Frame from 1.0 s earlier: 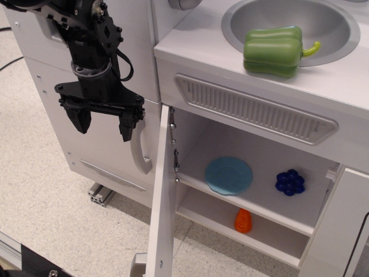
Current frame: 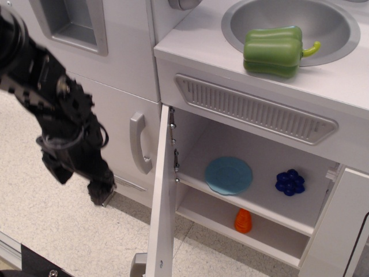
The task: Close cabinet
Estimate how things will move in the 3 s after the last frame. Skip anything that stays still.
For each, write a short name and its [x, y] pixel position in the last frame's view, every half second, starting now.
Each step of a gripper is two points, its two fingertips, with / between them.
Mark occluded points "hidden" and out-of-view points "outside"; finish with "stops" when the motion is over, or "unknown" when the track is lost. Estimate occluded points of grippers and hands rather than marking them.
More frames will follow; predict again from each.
white cabinet door with gray handle: [162, 212] [166, 212] [184, 212] [220, 202] [242, 182] [245, 174] [245, 174]
black robot gripper: [63, 184]/[98, 205] [93, 217]/[127, 244] [132, 229]/[170, 255] [183, 218]/[225, 237] [217, 208]/[258, 223] [218, 204]/[257, 217] [177, 209]/[216, 224]

